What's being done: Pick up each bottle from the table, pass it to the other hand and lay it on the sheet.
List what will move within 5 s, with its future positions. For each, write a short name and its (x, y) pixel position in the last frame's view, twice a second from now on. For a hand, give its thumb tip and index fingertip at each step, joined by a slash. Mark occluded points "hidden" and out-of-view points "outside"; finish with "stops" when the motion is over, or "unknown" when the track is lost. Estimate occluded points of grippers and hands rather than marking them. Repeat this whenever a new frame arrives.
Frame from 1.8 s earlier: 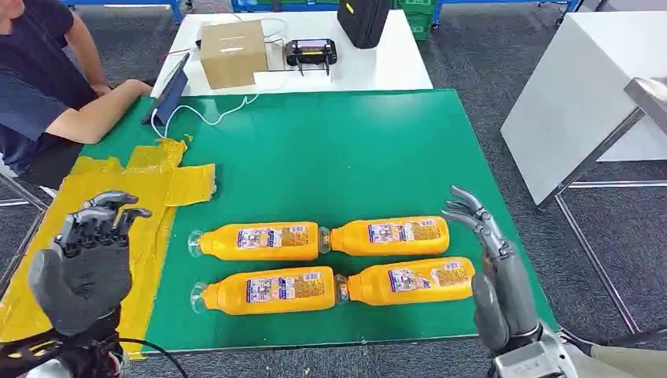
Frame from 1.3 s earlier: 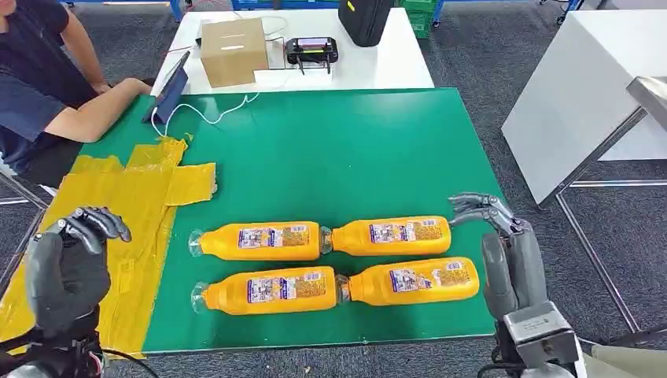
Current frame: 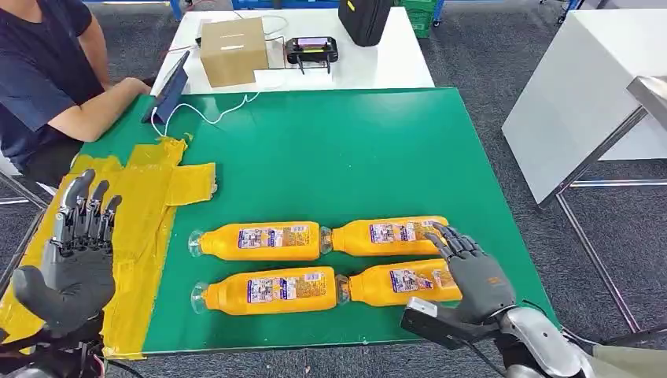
orange juice bottle: (411, 283) (411, 283) (410, 282) (410, 280) (409, 288) (376, 283) (366, 205) (307, 152) (248, 173) (225, 187) (224, 189)
left robot hand: (21, 270)/(90, 170) (19, 262)/(91, 164) (27, 247)/(98, 155) (46, 229)/(115, 144) (69, 189)/(138, 118) (53, 227)/(122, 163) (84, 243)/(135, 169) (192, 218)/(197, 143) (230, 199)/(201, 130) (233, 189)/(209, 127) (243, 192)/(219, 137)
right robot hand: (425, 298)/(425, 234) (422, 294)/(431, 236) (422, 300)/(433, 251) (419, 304)/(425, 256) (419, 308)/(423, 263) (398, 320)/(392, 267) (373, 255)/(390, 197) (320, 209)/(335, 153) (276, 219)/(288, 160) (250, 228)/(261, 169) (247, 238)/(261, 175)

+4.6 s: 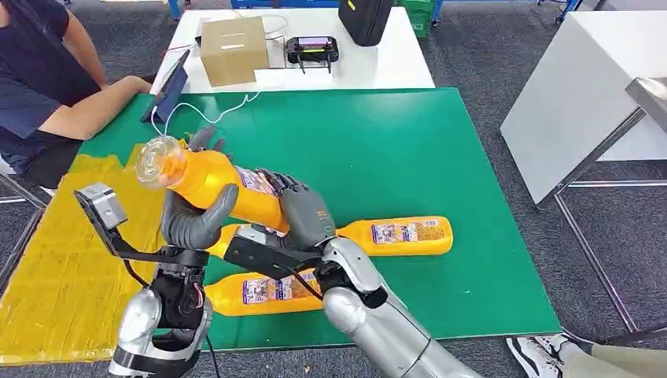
orange juice bottle: (222, 189) (225, 190) (223, 187) (203, 177) (189, 197) (175, 216) (163, 222) (176, 210) (179, 216) (175, 222) (85, 193)
orange juice bottle: (264, 292) (264, 292) (264, 292) (264, 292) (264, 292) (265, 292) (269, 291) (272, 288) (270, 290) (262, 303) (266, 252)
left robot hand: (232, 187)/(212, 126) (245, 194)/(220, 140) (252, 198)/(225, 148) (235, 196)/(219, 146) (215, 220)/(225, 174) (203, 231)/(212, 193) (189, 236)/(198, 196) (200, 223)/(208, 179) (215, 204)/(219, 160) (206, 191)/(223, 127) (150, 182)/(155, 131)
right robot hand: (246, 230)/(256, 170) (247, 240)/(262, 176) (247, 254)/(264, 186) (239, 281)/(252, 216) (236, 307)/(246, 244) (266, 327)/(273, 267) (282, 332)/(289, 275) (287, 325)/(293, 268) (285, 322)/(292, 266) (273, 328)/(283, 276) (284, 304)/(298, 239)
human hand on the left: (142, 78)/(152, 86) (142, 78)/(152, 86) (142, 78)/(152, 86) (142, 78)/(152, 86) (142, 78)/(152, 86) (141, 78)/(151, 86) (142, 78)/(152, 86) (135, 73)/(145, 81) (112, 78)/(119, 90) (141, 211)/(129, 236) (80, 181)/(67, 208)

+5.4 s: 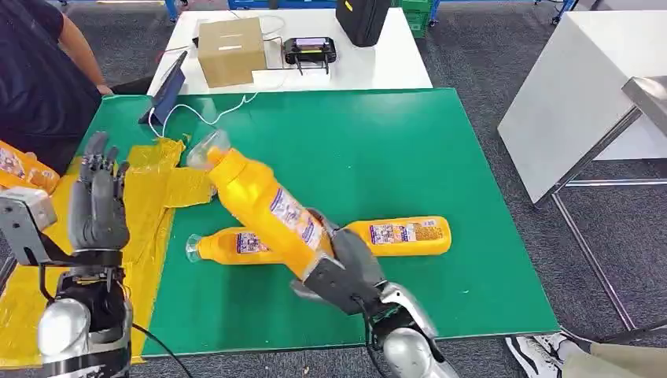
orange juice bottle: (12, 169) (123, 118) (132, 115) stops
orange juice bottle: (269, 212) (303, 170) (267, 166) (215, 166) (190, 168) (204, 170) (203, 180) (196, 192) (201, 204) (211, 212) (208, 215)
left robot hand: (104, 175)/(101, 134) (183, 206)/(145, 129) (211, 207)/(171, 127) (226, 194)/(189, 124) (228, 184)/(203, 120) (245, 188)/(221, 126) (235, 196)/(224, 144) (216, 205)/(220, 164) (207, 215)/(217, 178) (203, 217)/(214, 177) (190, 192)/(208, 139)
right robot hand: (293, 285)/(310, 210) (316, 251)/(345, 174) (299, 238)/(320, 160) (259, 232)/(278, 151) (240, 237)/(255, 152) (256, 249)/(262, 169) (261, 261)/(260, 182) (261, 273)/(254, 194) (262, 279)/(252, 201) (263, 279)/(255, 204) (264, 272)/(269, 210)
human hand on the left: (31, 157)/(17, 185) (127, 141)/(141, 159) (125, 104)/(140, 119) (124, 58)/(139, 68) (141, 76)/(152, 83) (142, 76)/(153, 84) (141, 76)/(153, 83) (141, 75)/(152, 83) (141, 75)/(152, 82) (139, 83)/(150, 92) (131, 122)/(139, 137)

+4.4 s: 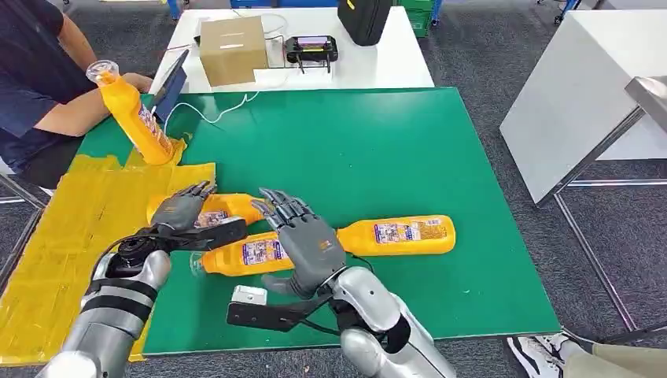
orange juice bottle: (212, 212) (209, 214) (206, 217) (151, 196) (62, 160) (67, 138) (95, 121) (101, 117) stops
orange juice bottle: (261, 253) (261, 251) (261, 250) (257, 257) (251, 270) (259, 236) (271, 191) (250, 190) (231, 188) (210, 207) (188, 230)
left robot hand: (205, 222)/(215, 185) (193, 197)/(209, 147) (180, 172)/(203, 109) (170, 146)/(200, 84) (160, 124)/(190, 60) (181, 144)/(194, 87) (208, 175)/(200, 126) (242, 198)/(232, 135) (249, 197)/(236, 137) (234, 216)/(226, 161) (214, 239)/(213, 190)
right robot hand: (263, 280)/(252, 203) (264, 273)/(266, 209) (265, 267)/(280, 215) (267, 274)/(284, 229) (266, 287)/(283, 244) (277, 272)/(294, 222) (291, 251)/(309, 192) (280, 246)/(295, 183) (267, 245)/(284, 175) (290, 250)/(308, 181) (322, 257)/(340, 190)
human hand on the left: (141, 75)/(152, 82) (133, 114)/(141, 128) (125, 153)/(129, 174) (110, 178)/(118, 201) (77, 176)/(93, 198) (89, 165)/(106, 181) (112, 152)/(130, 162) (113, 124)/(131, 134) (110, 61)/(123, 70) (118, 55)/(130, 64) (128, 64)/(140, 72)

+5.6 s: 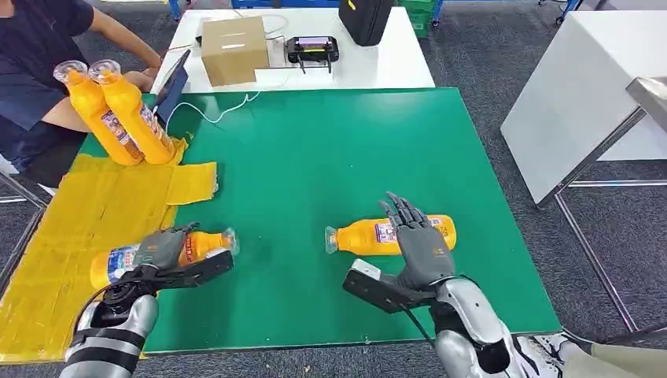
orange juice bottle: (163, 258) (165, 258) (159, 259) (112, 233) (9, 162) (41, 141) (73, 121) (79, 117) stops
orange juice bottle: (394, 236) (394, 236) (394, 236) (392, 236) (383, 234) (368, 223) (354, 212) (316, 200) (259, 197) (244, 195) (245, 195)
left robot hand: (190, 266)/(198, 224) (194, 261)/(194, 213) (210, 258)/(219, 200) (214, 246)/(224, 188) (217, 223)/(234, 165) (190, 218)/(216, 163) (164, 213)/(198, 161) (189, 215)/(209, 153) (233, 216)/(227, 139) (251, 211)/(234, 130) (261, 213)/(240, 141)
right robot hand: (360, 266)/(379, 202) (398, 265)/(418, 219) (414, 251)/(442, 211) (406, 248)/(433, 210) (393, 252)/(413, 217) (375, 258)/(399, 226) (357, 264)/(385, 234) (331, 257)/(353, 214) (298, 250)/(304, 197) (285, 248)/(291, 193) (292, 254)/(300, 196)
human hand on the left: (141, 74)/(152, 81) (69, 33)/(85, 48) (101, 201)/(103, 220) (92, 209)/(85, 242) (14, 144)/(36, 180) (42, 130)/(60, 154) (69, 116)/(84, 128) (78, 117)/(91, 127) stops

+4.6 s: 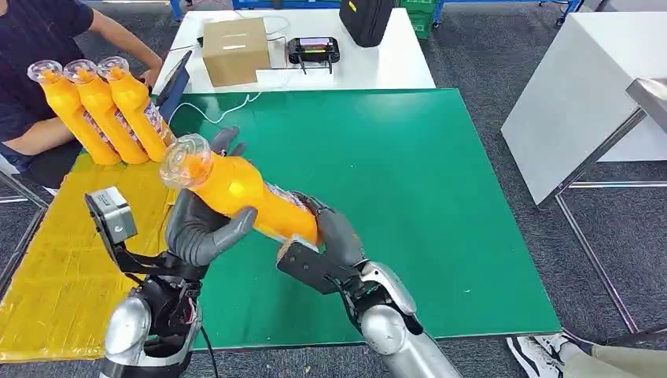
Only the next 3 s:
orange juice bottle: (244, 194) (246, 195) (247, 195) (216, 219) (168, 253) (146, 260) (146, 256)
left robot hand: (253, 210)/(236, 128) (262, 214)/(241, 144) (271, 218)/(246, 159) (247, 239)/(235, 193) (204, 269)/(213, 234) (185, 274)/(195, 226) (210, 234)/(194, 175)
right robot hand: (283, 247)/(291, 192) (295, 256)/(302, 197) (306, 265)/(314, 203) (334, 271)/(339, 202) (368, 276)/(367, 199) (375, 282)/(372, 207) (382, 284)/(388, 197)
human hand on the left: (79, 119)/(92, 128) (79, 119)/(91, 128) (78, 119)/(91, 128) (78, 119)/(91, 128) (78, 119)/(91, 128) (38, 97)/(48, 108) (118, 218)/(102, 249)

